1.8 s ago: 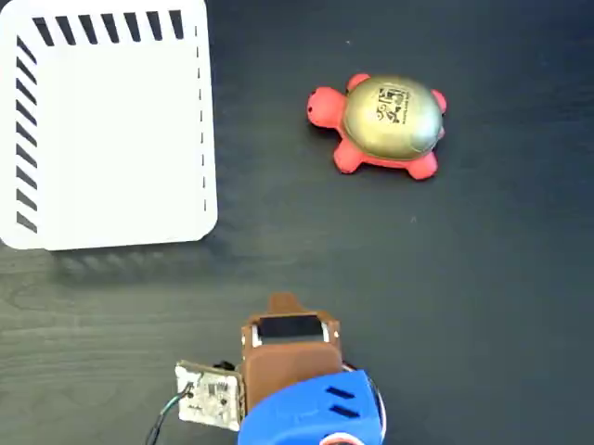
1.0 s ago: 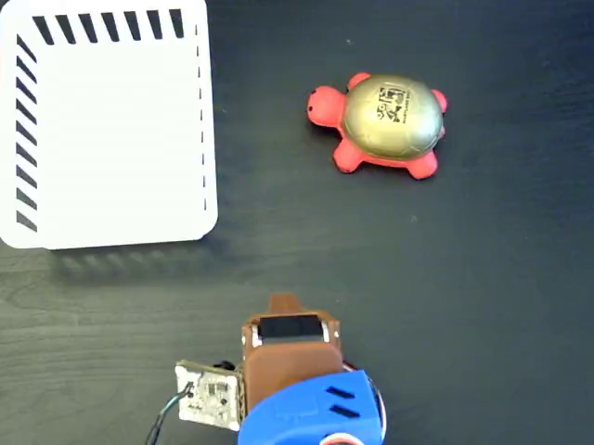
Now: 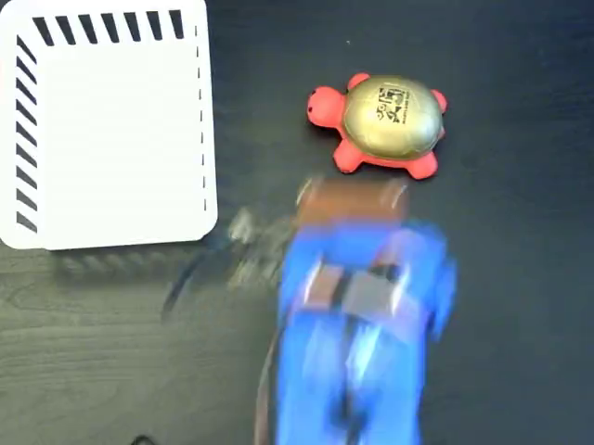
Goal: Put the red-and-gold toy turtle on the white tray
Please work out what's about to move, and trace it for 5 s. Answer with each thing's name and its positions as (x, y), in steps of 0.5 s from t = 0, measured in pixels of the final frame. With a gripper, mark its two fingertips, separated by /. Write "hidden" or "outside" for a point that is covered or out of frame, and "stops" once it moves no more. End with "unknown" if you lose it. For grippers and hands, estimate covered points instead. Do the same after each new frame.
red-and-gold toy turtle: (382, 124) (382, 124) (382, 124) (382, 124) (383, 126) (383, 128) (383, 130) (384, 131) (360, 92) (254, 59) hidden
brown robot gripper: (347, 200)/(346, 213) (414, 105)/(407, 162) (409, 74)/(398, 167) (408, 62)/(395, 165) (406, 69)/(393, 165) (403, 76)/(391, 164) (401, 84)/(390, 164) (400, 90)/(391, 164) (374, 50)/(369, 129) (262, 13)/(270, 97) (148, 49)/(169, 130)

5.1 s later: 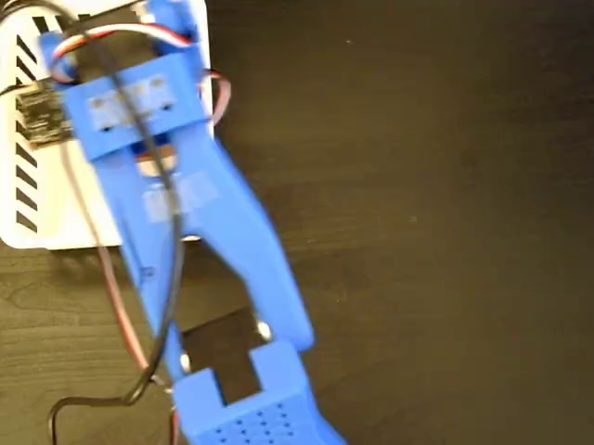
red-and-gold toy turtle: hidden (104, 108) (120, 108) (135, 108) (132, 117) (129, 126) stops
brown robot gripper: (128, 65)/(152, 145) (99, 63)/(130, 141) (115, 63)/(142, 141) (132, 63)/(156, 142) (125, 63)/(153, 150) (118, 62)/(150, 159) (106, 48)/(143, 151) (104, 17)/(130, 84) (195, 86)/(206, 114) (266, 224)/(269, 238) (277, 290)/(278, 301)

